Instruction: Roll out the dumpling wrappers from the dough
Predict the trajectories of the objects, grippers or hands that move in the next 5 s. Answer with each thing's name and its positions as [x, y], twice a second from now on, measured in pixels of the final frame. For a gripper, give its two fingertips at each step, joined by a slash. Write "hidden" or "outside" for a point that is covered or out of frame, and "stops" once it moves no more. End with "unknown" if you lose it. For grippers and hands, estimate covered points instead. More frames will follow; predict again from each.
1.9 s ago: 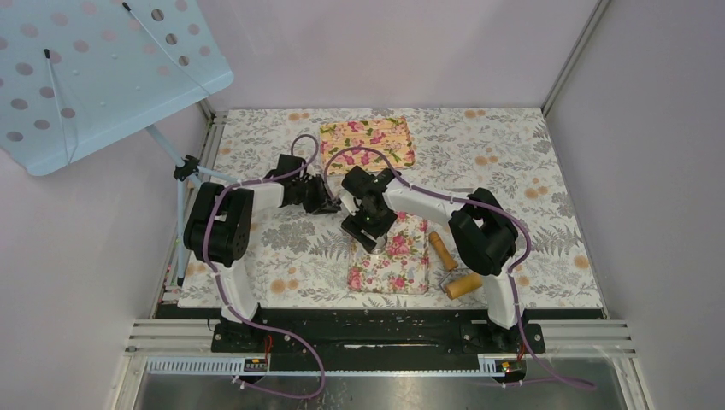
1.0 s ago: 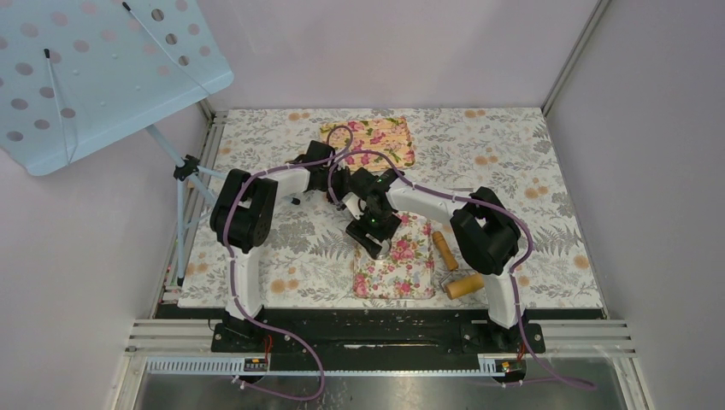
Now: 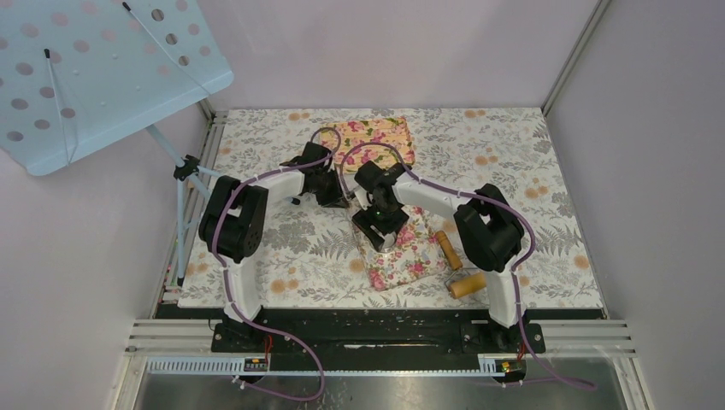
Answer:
white floral tray: [398, 245] [395, 233] [394, 229] stops
round dough wrapper: [389, 242] [393, 234] [396, 231] stops
metal ring cutter: [387, 240] [392, 232] [397, 228] [405, 212] [411, 211] [404, 197] [396, 201] [389, 207] [374, 201] [370, 201] [380, 211]
robot's right gripper: [379, 249]/[395, 235] [384, 240]/[401, 228] [390, 235]/[409, 224] [393, 218]/[411, 207] [397, 217]/[416, 208] [391, 202]/[410, 191] [387, 212]/[404, 197] [382, 217]/[397, 201] [360, 208]/[377, 195] [359, 199]/[376, 186] [367, 191]/[383, 175]

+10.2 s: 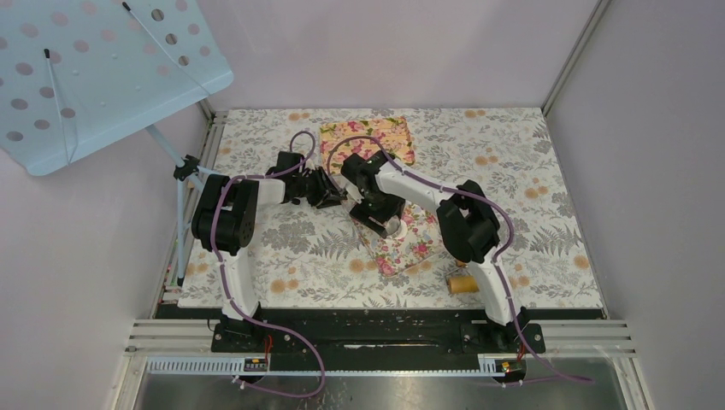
metal ring cutter: [392, 227] [394, 224] [395, 225] [390, 221] [382, 214] [375, 207] [385, 211] [392, 222] [389, 222] [386, 222] [378, 210]
robot's right gripper: [385, 236]/[398, 218] [387, 233]/[400, 215] [389, 233]/[402, 214] [388, 233]/[402, 215] [384, 230]/[397, 213] [367, 216]/[381, 198] [381, 220]/[394, 201] [386, 233]/[399, 214] [381, 231]/[395, 212] [381, 233]/[394, 215] [370, 218]/[383, 200]

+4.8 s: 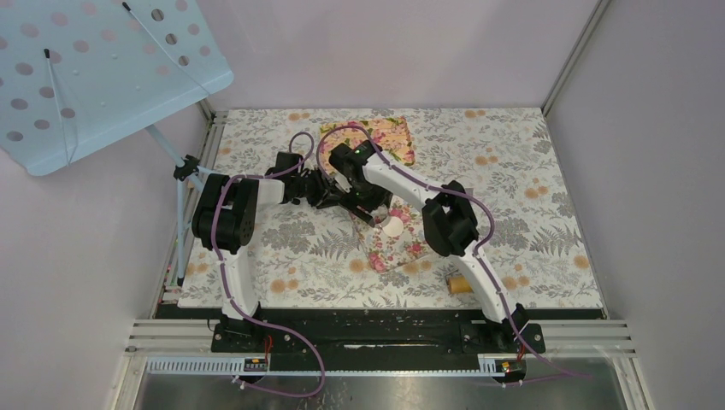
metal ring cutter: [379, 214] [375, 202] [386, 195] [397, 188] stops
metal scraper with red-brown handle: [466, 223] [466, 223] [466, 223] [466, 223] [466, 223] [466, 223] [466, 223] [466, 223] [465, 222] [462, 184] [439, 163]
robot's left gripper: [342, 201]/[346, 197] [342, 201]/[346, 197] [342, 201]/[346, 196] [338, 201]/[345, 193] [329, 193]/[344, 183] [302, 190]/[324, 195] [274, 206]/[301, 218] [271, 205]/[299, 217] [290, 150]/[318, 164] [348, 159]/[369, 167] [365, 166]/[378, 160]
robot's right gripper: [373, 225]/[387, 207] [369, 211]/[383, 193] [387, 189]/[404, 175] [384, 193]/[401, 182] [387, 194]/[409, 179] [436, 191]/[463, 173] [473, 234]/[498, 219] [466, 239]/[487, 227] [470, 237]/[473, 236] [478, 197]/[482, 195] [442, 184]/[446, 179]

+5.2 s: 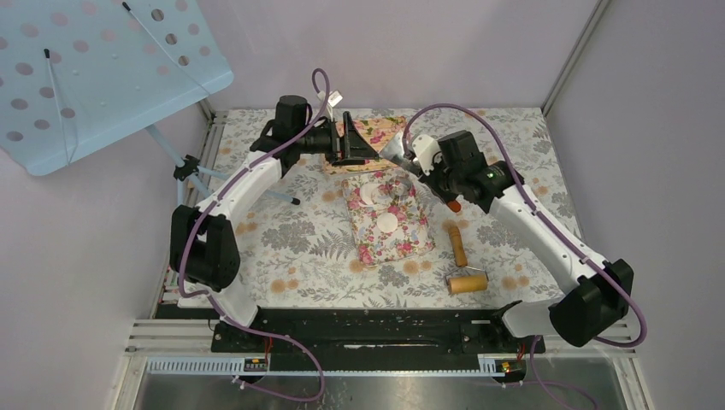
metal scraper with red-brown handle: [418, 174] [409, 185] [403, 191] [398, 184] [384, 148] [377, 137] [378, 142] [384, 147] [388, 151] stops
robot's left gripper: [364, 160]/[378, 154] [374, 169]/[387, 163] [388, 178]/[389, 178] [385, 168]/[385, 168] [359, 120]/[359, 120] [367, 137]/[367, 137] [364, 139]/[365, 139] [373, 145]/[373, 145] [374, 151]/[374, 151] [372, 158]/[375, 157] [377, 159]/[378, 159]
robot's right gripper: [435, 190]/[439, 185] [418, 202]/[421, 197] [417, 204]/[420, 198] [410, 192]/[430, 165] [406, 147]/[416, 148] [411, 126]/[408, 129] [398, 135]/[398, 141] [396, 138]/[397, 144] [398, 140]/[399, 145] [400, 139]/[400, 143] [403, 135]/[404, 141]

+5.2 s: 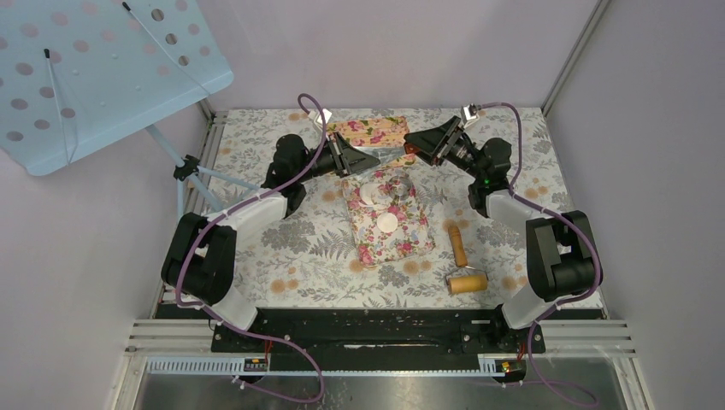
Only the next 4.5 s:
robot's left gripper: [377, 159]/[377, 159] [376, 160]/[376, 160] [372, 163]/[372, 163] [371, 163]/[372, 163] [372, 163]/[373, 162] [372, 162]/[372, 162] [373, 162]/[373, 162] [374, 162]/[374, 162] [377, 163]/[377, 162] [367, 177]/[379, 166]

